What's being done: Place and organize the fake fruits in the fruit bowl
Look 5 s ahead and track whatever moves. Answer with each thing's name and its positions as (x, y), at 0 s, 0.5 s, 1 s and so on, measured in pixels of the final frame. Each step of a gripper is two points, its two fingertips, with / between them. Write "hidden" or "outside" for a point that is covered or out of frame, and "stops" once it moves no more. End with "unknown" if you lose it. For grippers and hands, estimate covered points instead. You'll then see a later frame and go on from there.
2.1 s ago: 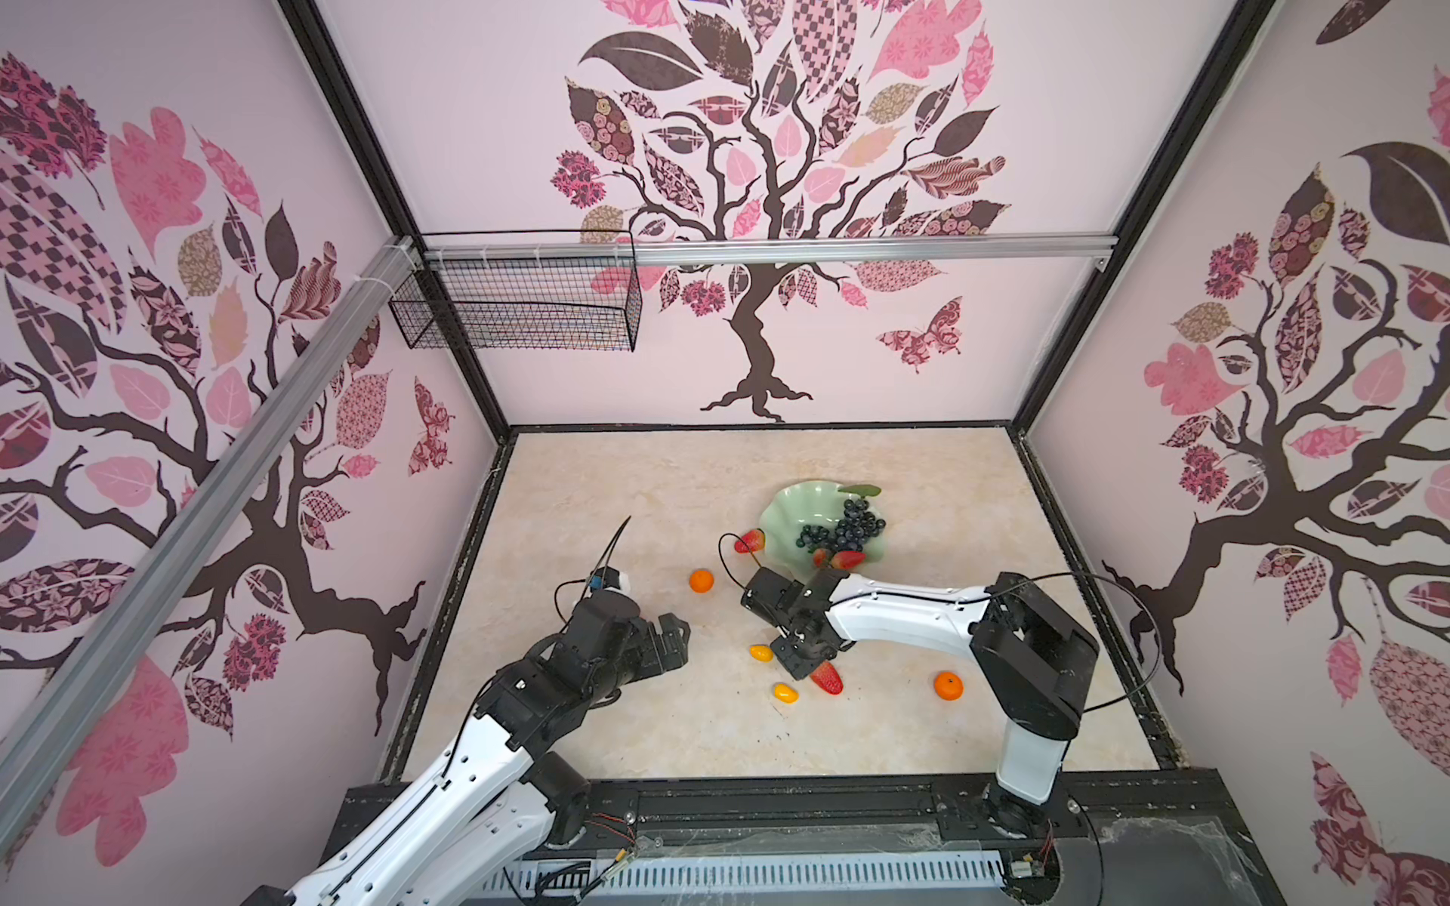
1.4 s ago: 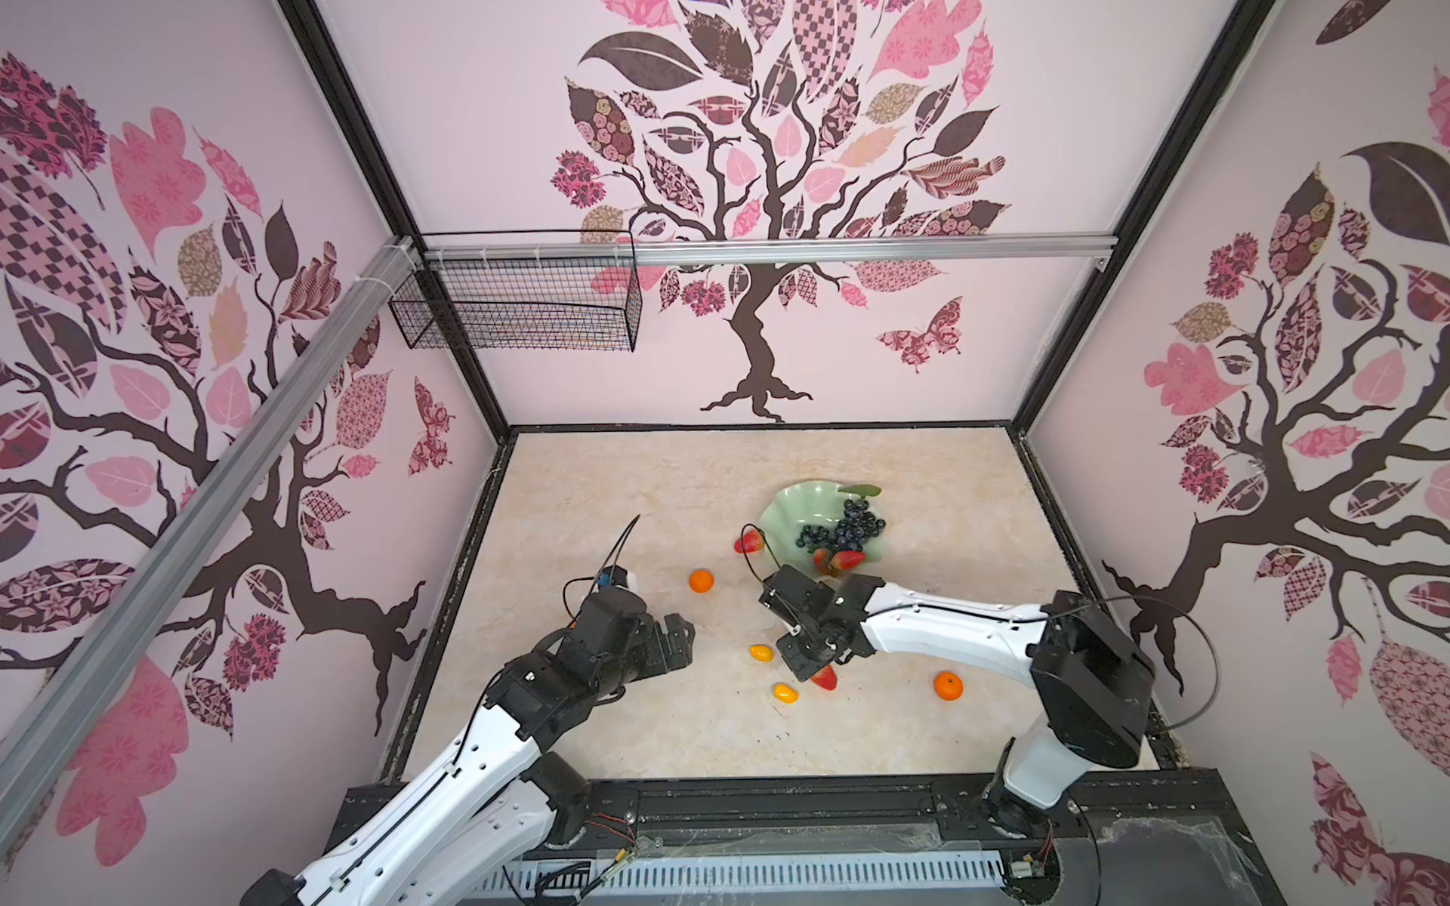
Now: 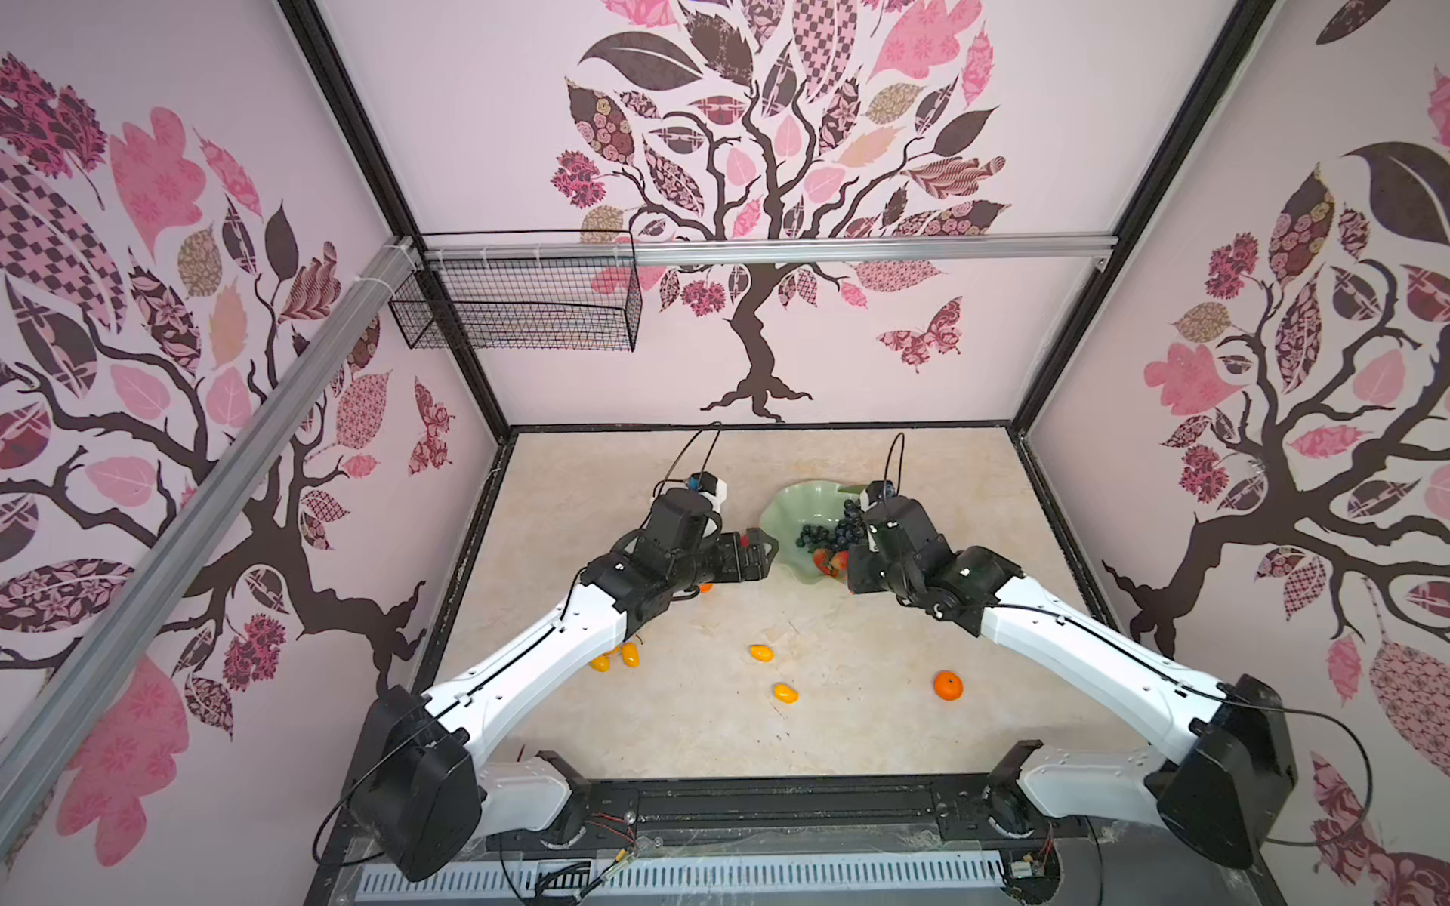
red strawberry: (841, 564) (825, 566) (797, 580) (802, 576) (806, 572) (808, 567) (801, 557) (799, 554) (798, 553) (797, 553) hidden
robot's left gripper: (725, 550)/(777, 547) (718, 509)/(767, 507) (717, 507)/(764, 504) (731, 521)/(776, 519) (745, 537)/(789, 537) (742, 536)/(785, 534) (727, 523)/(773, 521) (676, 544)/(728, 538) (664, 569)/(719, 568) (676, 547)/(730, 545) (659, 530)/(711, 519)
robot's right gripper: (856, 557)/(856, 557) (818, 545)/(818, 545) (794, 555)/(794, 555) (808, 544)/(808, 544) (810, 556)/(810, 556) (800, 541)/(816, 540) (799, 544)/(819, 543) (762, 560)/(782, 554) (792, 602)/(808, 597) (797, 624)/(813, 621) (766, 601)/(781, 596)

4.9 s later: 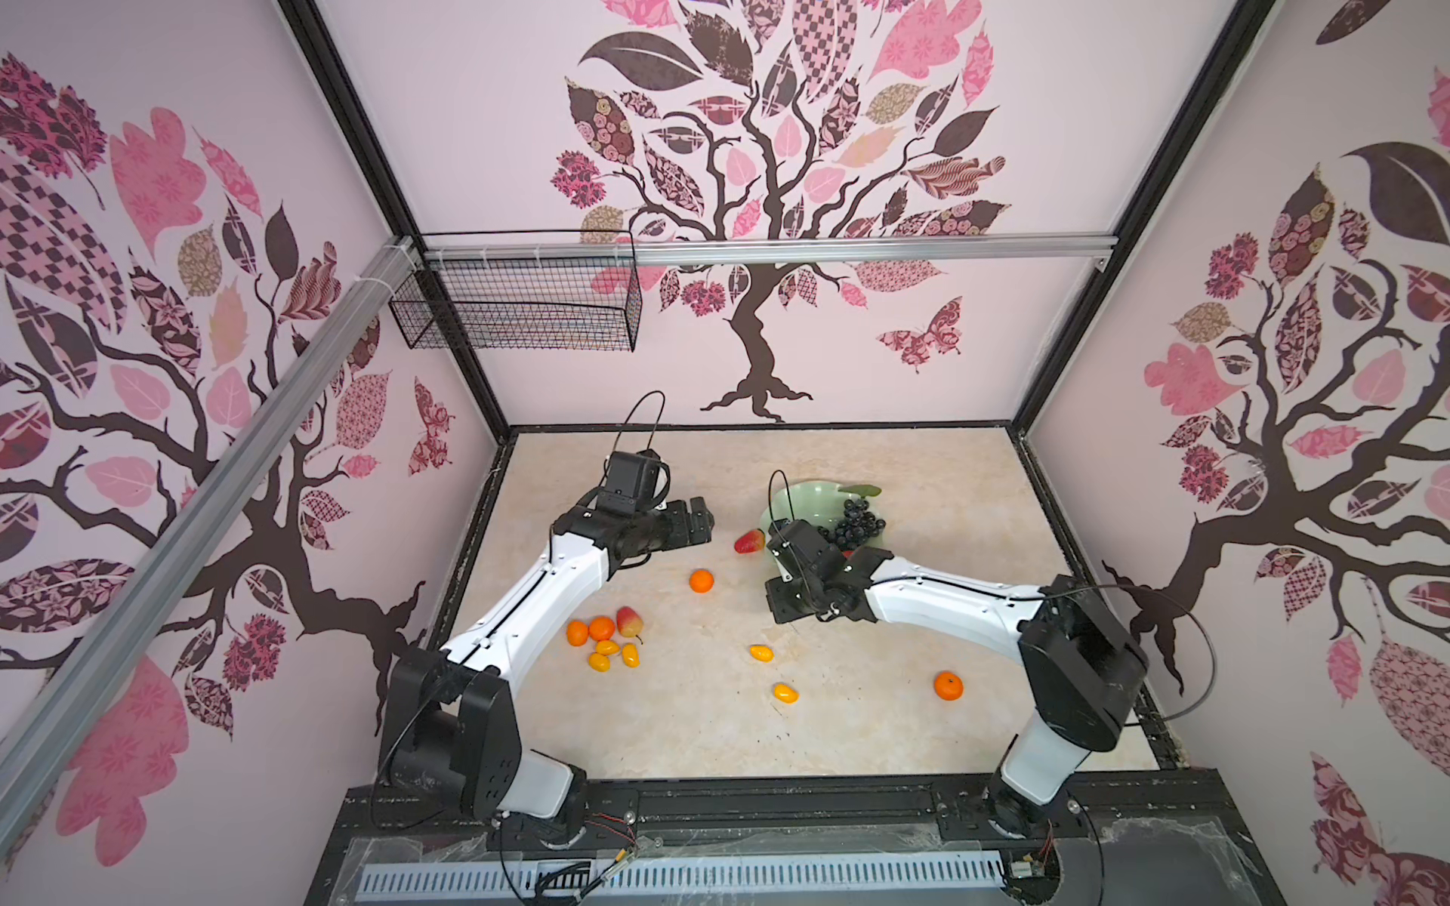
light green fruit bowl: (818, 528) (818, 528) (838, 519) (848, 517) stops
dark grape bunch: (845, 528) (845, 528) hidden hidden hidden (877, 521) stops
small green cucumber: (859, 489) (859, 489) (886, 492) (898, 496) (901, 496) (908, 498) stops
robot's left gripper: (660, 532)/(713, 521) (662, 530)/(713, 521) (664, 530)/(714, 520) (652, 521)/(699, 506) (661, 485)/(707, 475) stops
robot's right gripper: (769, 603)/(784, 598) (751, 580)/(767, 574) (760, 549)/(779, 545) (755, 521)/(774, 523) (756, 502)/(772, 510) (763, 518)/(780, 529) (761, 528)/(777, 539) (754, 531)/(765, 540) (748, 528)/(762, 539) (746, 532)/(755, 540) (746, 538)/(746, 538)

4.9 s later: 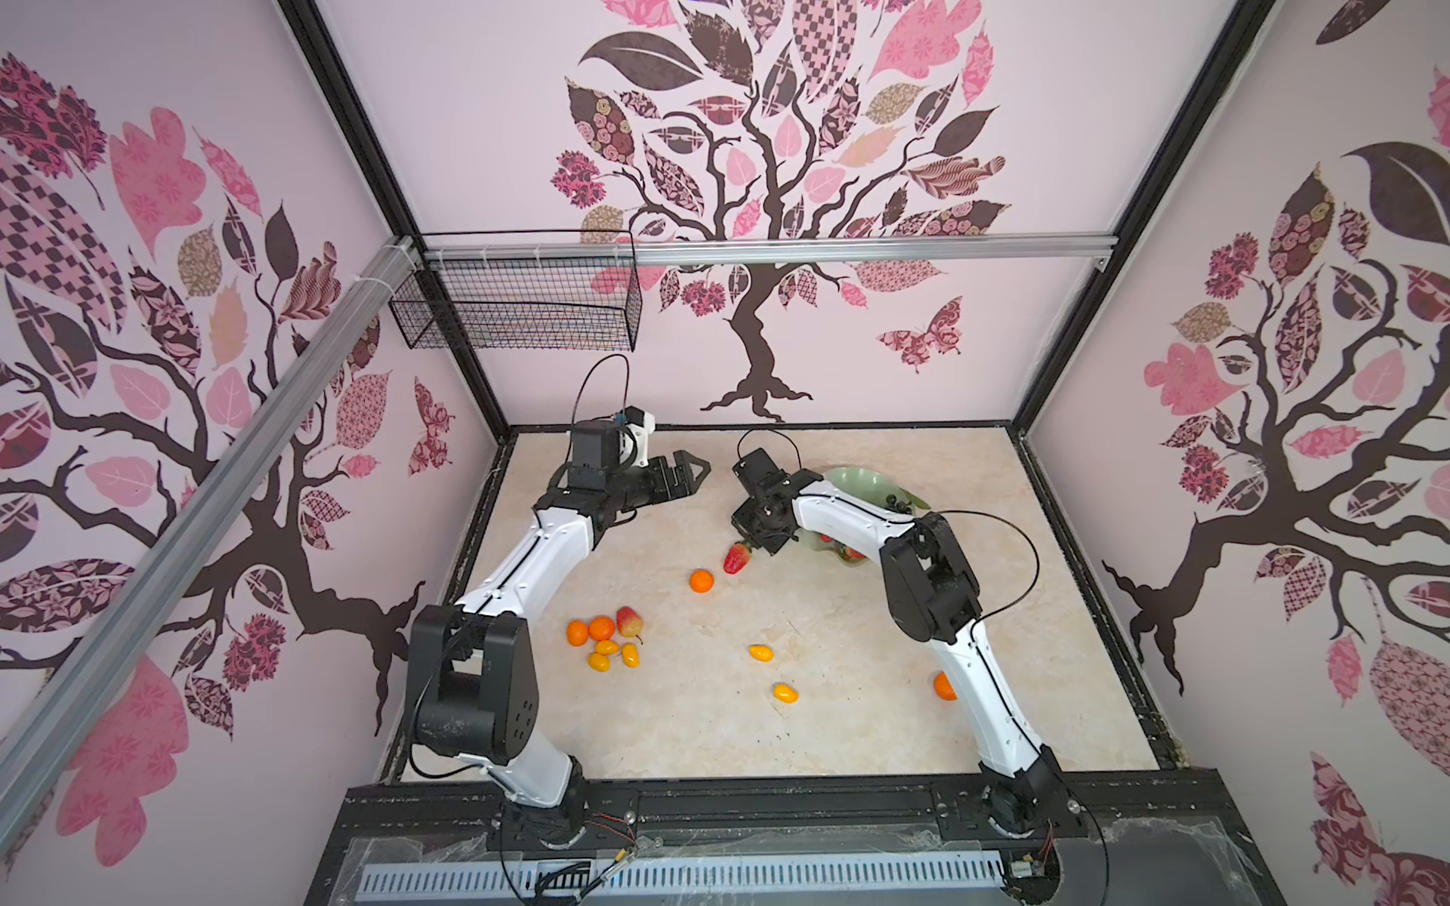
red strawberry: (736, 557) (734, 544) (775, 514) (847, 519) (847, 538) (847, 546) (841, 541) (829, 537) hidden (829, 537) (829, 537)
robot's left gripper: (666, 477)/(707, 466) (667, 477)/(707, 465) (681, 470)/(718, 459) (754, 499)/(793, 498) (763, 516)/(804, 518) (758, 519)/(801, 522) (753, 521)/(796, 523) (700, 500)/(751, 498) (643, 545)/(702, 541) (583, 596)/(638, 569) (555, 616)/(597, 574)
robot's right gripper: (746, 537)/(748, 539) (742, 521)/(742, 521) (779, 482)/(779, 482) (847, 489)/(847, 489) (840, 509)/(840, 509) (838, 516)/(838, 516) (827, 506)/(840, 506) (828, 504)/(848, 505) (796, 556)/(817, 552) (697, 632)/(716, 625) (638, 621)/(657, 616)

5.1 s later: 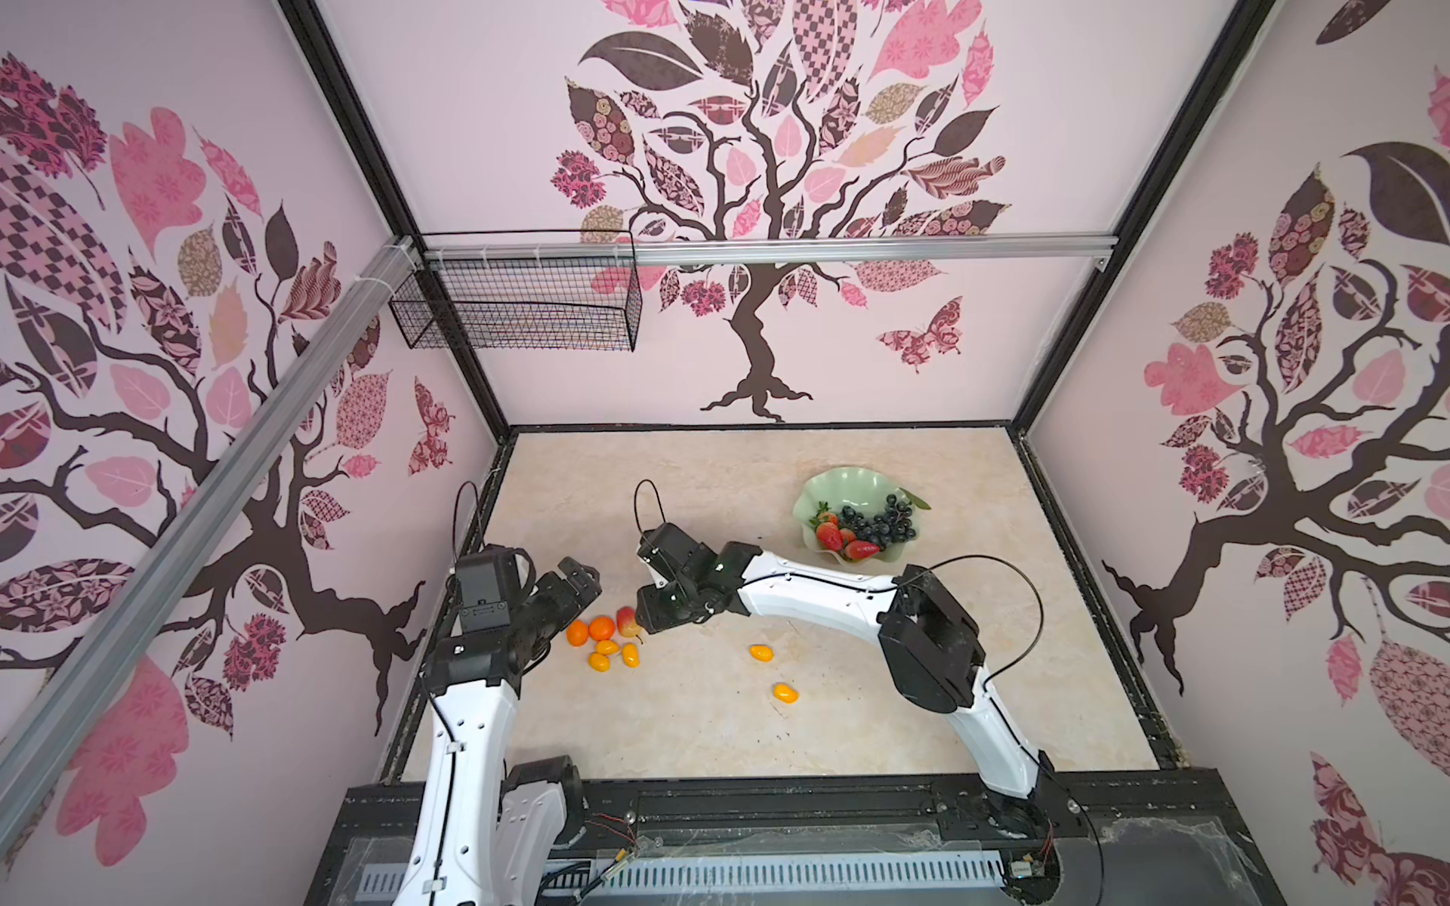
red and yellow strawberry: (630, 623) (630, 623) (630, 623) (630, 623) (629, 622) (626, 615) (630, 610) (696, 594) (784, 555) hidden hidden
robot's left gripper: (554, 617)/(596, 574) (537, 626)/(582, 581) (539, 623)/(583, 579) (540, 621)/(584, 577) (540, 619)/(584, 576) (541, 619)/(585, 576) (542, 616)/(586, 573) (566, 605)/(613, 571) (658, 596)/(713, 588) (741, 511)/(795, 513) (745, 490)/(792, 490)
robot's right gripper: (636, 622)/(655, 616) (627, 622)/(646, 617) (637, 641)/(654, 637) (636, 638)/(641, 637) (635, 639)/(643, 637) (635, 642)/(641, 642) (641, 637)/(641, 637) (685, 623)/(685, 623) (794, 574)/(794, 574) (841, 571)/(842, 571) (852, 560)/(852, 560)

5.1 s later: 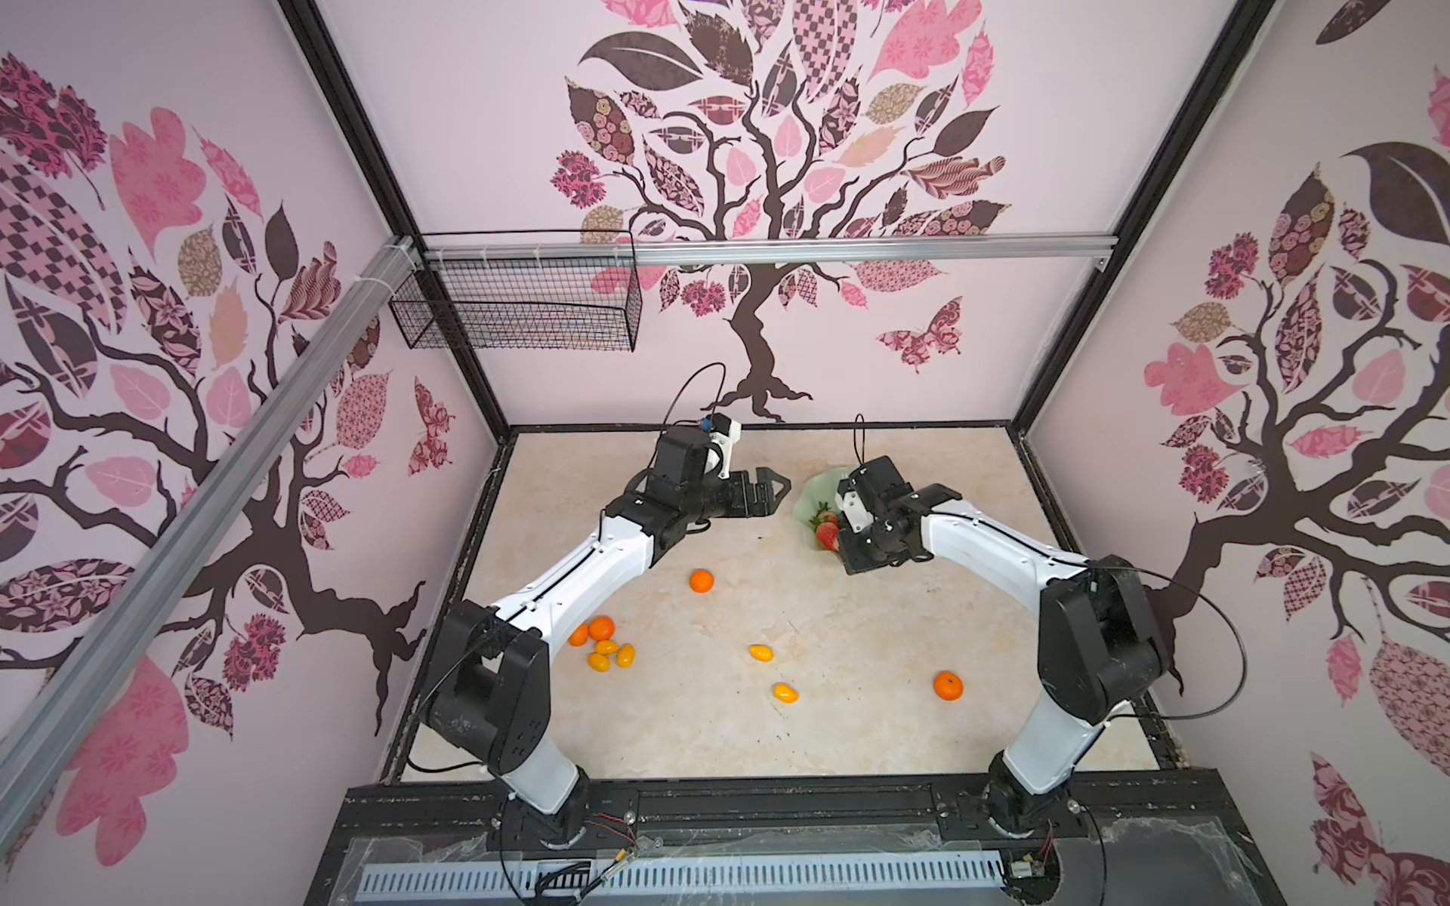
robot's left gripper: (743, 487)/(789, 485) (747, 490)/(792, 487) (750, 492)/(795, 492) (786, 518)/(833, 528) (777, 517)/(822, 519) (771, 516)/(814, 514) (772, 516)/(814, 514) (770, 516)/(813, 514) (828, 559)/(874, 583) (861, 605)/(904, 640) (862, 612)/(905, 646)
robot's right gripper: (849, 562)/(849, 562) (845, 556)/(856, 554) (858, 535)/(888, 532) (883, 558)/(915, 561) (864, 567)/(868, 567) (856, 561)/(856, 561) (852, 556)/(852, 556) (847, 552)/(848, 552) (903, 597)/(926, 603) (928, 655)/(971, 677) (930, 670)/(967, 688)

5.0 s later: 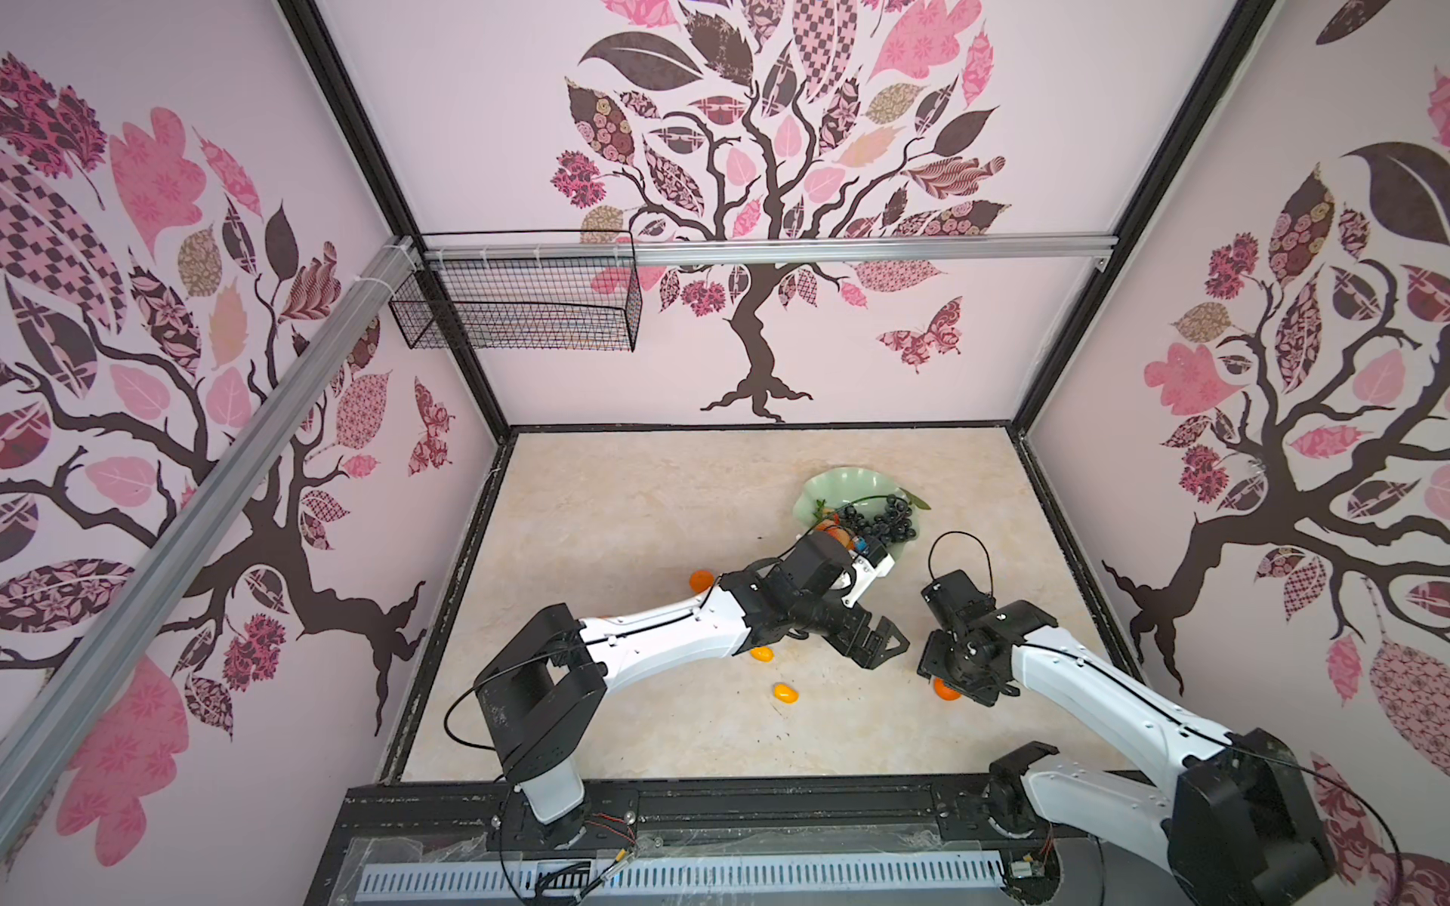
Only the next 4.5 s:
orange: (947, 684) (947, 684) (946, 684) (943, 684) hidden hidden hidden hidden hidden (863, 503)
robot's left gripper: (862, 612)/(905, 646) (862, 613)/(905, 647) (862, 614)/(905, 647) (863, 614)/(906, 648) (854, 599)/(898, 631) (788, 516)/(830, 519) (764, 492)/(801, 476) (761, 499)/(796, 478) stops
robot's right gripper: (930, 670)/(967, 688) (932, 675)/(963, 691) (931, 678)/(961, 693) (932, 682)/(957, 694) (930, 660)/(952, 673) (908, 562)/(929, 572) (862, 506)/(882, 512) (856, 481)/(876, 486) stops

